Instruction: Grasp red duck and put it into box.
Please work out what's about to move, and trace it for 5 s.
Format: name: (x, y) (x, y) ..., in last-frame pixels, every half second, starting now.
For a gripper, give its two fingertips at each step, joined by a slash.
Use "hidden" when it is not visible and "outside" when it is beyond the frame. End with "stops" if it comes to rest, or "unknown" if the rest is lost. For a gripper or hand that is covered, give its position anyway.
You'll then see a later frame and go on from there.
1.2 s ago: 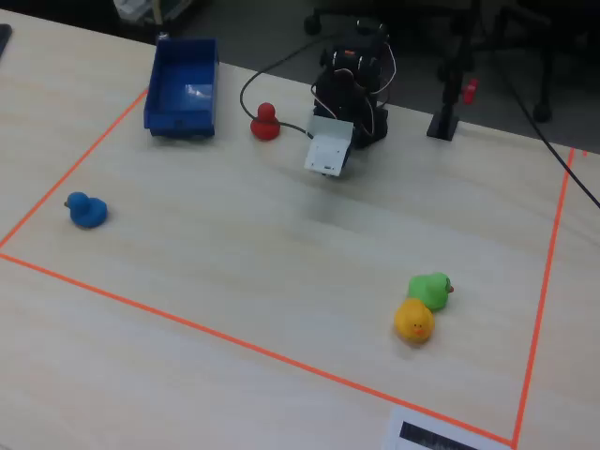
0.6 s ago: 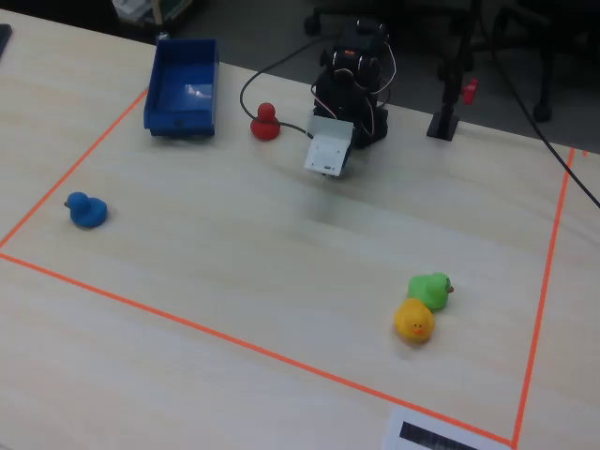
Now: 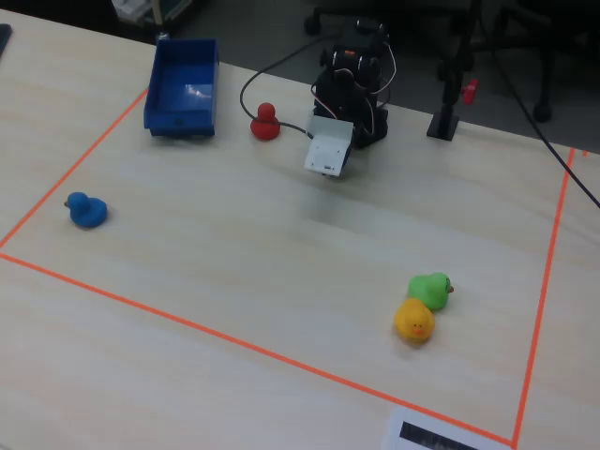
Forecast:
gripper: (328, 177)/(328, 177) (328, 177)/(328, 177) (328, 177)/(328, 177) (328, 177)/(328, 177) (328, 177)/(328, 177) (323, 179)/(324, 179) (297, 164)/(297, 164) (213, 82)/(215, 84) (233, 47)/(234, 62) (251, 91)/(250, 107) (259, 104)/(258, 120)

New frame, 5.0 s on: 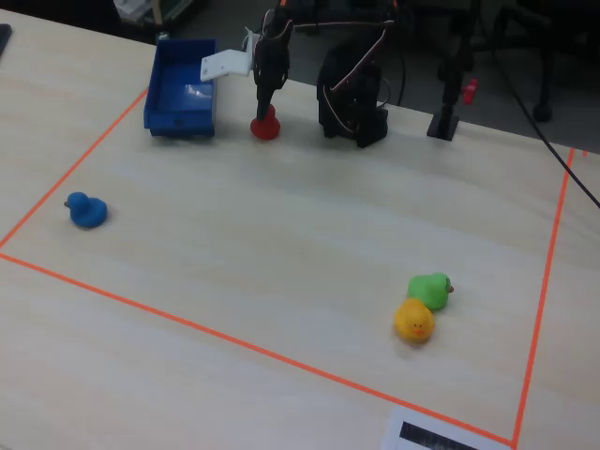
red rubber duck: (265, 123) (265, 121) (257, 112) (222, 91) (188, 81) (180, 99) stops
gripper: (259, 104)/(258, 120) (264, 105)/(263, 117) (256, 103)/(255, 107) (227, 79)/(226, 82) (180, 71)/(178, 74) (182, 92)/(179, 95) (180, 88)/(171, 98) (190, 66)/(190, 66) (287, 150)/(287, 150) (325, 170)/(325, 170) (326, 176)/(326, 176)

